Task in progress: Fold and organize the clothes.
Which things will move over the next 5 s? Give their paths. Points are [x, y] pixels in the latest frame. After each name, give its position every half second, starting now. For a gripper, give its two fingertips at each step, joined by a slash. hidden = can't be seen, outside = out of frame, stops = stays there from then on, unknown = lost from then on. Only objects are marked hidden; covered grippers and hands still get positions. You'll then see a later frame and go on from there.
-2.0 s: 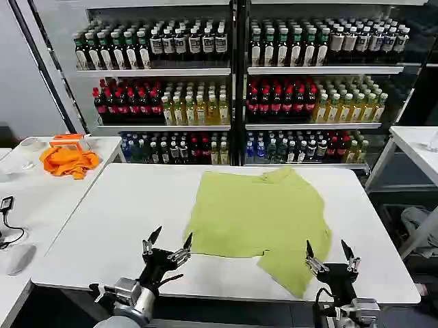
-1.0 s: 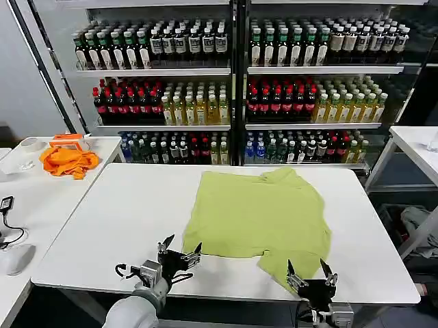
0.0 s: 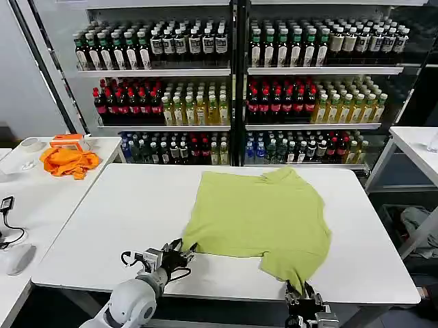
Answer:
light green T-shirt: [261, 221] [260, 224] [258, 228] [257, 232] [256, 227] [255, 223] [254, 218] [254, 218] [255, 218] [255, 220] [256, 224]
robot's left gripper: [189, 244]/[189, 244] [193, 249]/[194, 249] [190, 254]/[191, 254] [180, 255]/[180, 255] [179, 243]/[179, 243] [190, 234]/[190, 234] [184, 230]/[204, 233] [182, 227]/[202, 229] [192, 237]/[192, 237] [192, 242]/[193, 242] [193, 243]/[193, 243]
robot's right gripper: [296, 285]/[296, 285] [298, 283]/[298, 283] [309, 280]/[309, 280] [325, 270]/[325, 270] [324, 244]/[324, 244] [315, 224]/[315, 224] [296, 231]/[318, 225] [303, 239]/[327, 233] [324, 249]/[324, 249] [318, 254]/[318, 254] [318, 257]/[318, 257]

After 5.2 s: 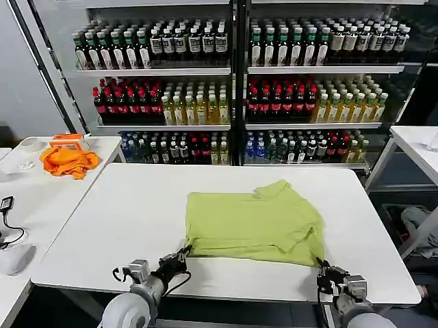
light green T-shirt: [256, 225] [253, 243] [250, 250] [250, 251] [250, 251] [250, 251] [250, 251] [250, 250] [250, 249] [252, 251] [256, 259]
robot's left gripper: [190, 245]/[190, 245] [183, 263]/[184, 263] [162, 271]/[185, 272] [155, 254]/[178, 256] [164, 223]/[186, 225] [176, 212]/[196, 215] [186, 214]/[187, 215] [186, 217]/[187, 217] [183, 211]/[184, 211] [184, 213]/[184, 213] [185, 228]/[186, 229]
robot's right gripper: [320, 260]/[320, 260] [322, 279]/[322, 279] [315, 276]/[341, 270] [311, 246]/[337, 241] [287, 211]/[309, 208] [273, 199]/[292, 197] [277, 201]/[277, 201] [276, 202]/[276, 202] [282, 198]/[282, 198] [294, 203]/[294, 203] [309, 219]/[309, 219]

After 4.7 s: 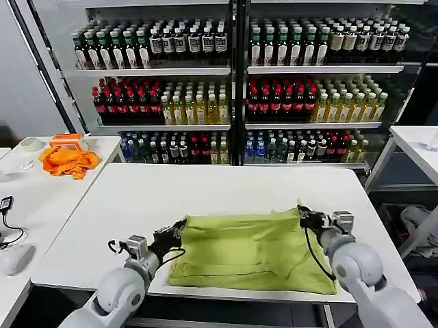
light green T-shirt: [253, 253] [257, 263] [258, 266] [256, 265] [255, 265] [252, 265] [229, 263] [217, 260] [222, 259] [226, 257] [226, 259]
robot's left gripper: [185, 219]/[186, 219] [184, 237]/[185, 238] [172, 244]/[192, 249] [164, 244]/[187, 248] [182, 255]/[182, 255] [183, 258]/[184, 258] [167, 249]/[167, 249] [122, 235]/[123, 235] [161, 218]/[161, 218] [214, 221]/[214, 220] [231, 236]/[245, 228]
robot's right gripper: [301, 207]/[301, 207] [313, 229]/[313, 229] [298, 244]/[322, 242] [296, 249]/[321, 245] [295, 252]/[319, 249] [294, 251]/[319, 248] [297, 246]/[321, 244] [297, 243]/[321, 240] [298, 242]/[322, 238] [299, 238]/[323, 235] [298, 237]/[322, 234]

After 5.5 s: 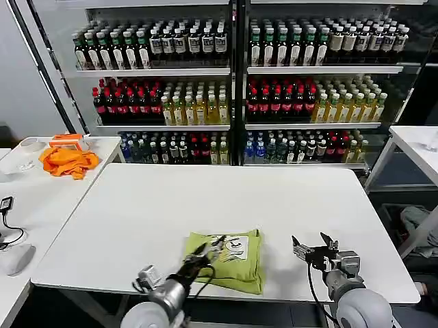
light green T-shirt: [226, 260] [226, 260] [229, 260] [231, 259] [202, 252] [128, 232] [104, 224] [147, 231] [186, 225] [202, 225] [204, 224]
robot's left gripper: [213, 242]/[229, 235] [179, 248]/[197, 242] [201, 247]/[201, 247] [206, 245]/[206, 245] [195, 236]/[195, 236] [100, 213]/[100, 213] [104, 211]/[105, 211] [168, 223]/[168, 223] [205, 214]/[225, 222] [231, 204]/[250, 213] [192, 200]/[213, 203]
robot's right gripper: [294, 237]/[318, 234] [292, 237]/[316, 234] [293, 240]/[318, 237] [294, 240]/[318, 238] [294, 239]/[319, 236] [289, 233]/[313, 231] [292, 233]/[316, 230] [297, 236]/[322, 234] [300, 237]/[324, 235] [290, 232]/[314, 230] [252, 213]/[273, 213]

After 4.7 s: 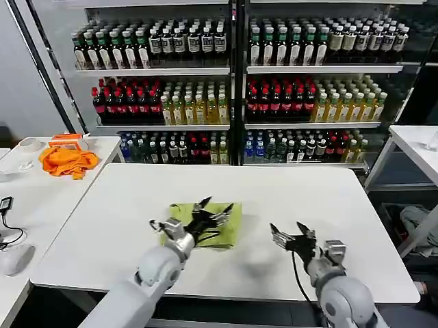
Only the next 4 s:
light green T-shirt: [202, 225] [205, 224] [208, 223] [217, 220] [249, 212] [254, 211] [259, 210] stops
robot's left gripper: [221, 199]/[240, 205] [177, 204]/[197, 206] [162, 216]/[183, 217] [160, 218]/[181, 219] [164, 219]/[185, 220] [166, 218]/[187, 219] [162, 212]/[183, 213] [164, 208]/[186, 210] [162, 211]/[184, 213]
robot's right gripper: [277, 227]/[300, 225] [238, 207]/[258, 207] [232, 208]/[232, 208] [241, 204]/[241, 204] [274, 199]/[274, 199] [283, 188]/[303, 187] [294, 193]/[317, 191] [304, 212]/[329, 210] [304, 221]/[330, 218]

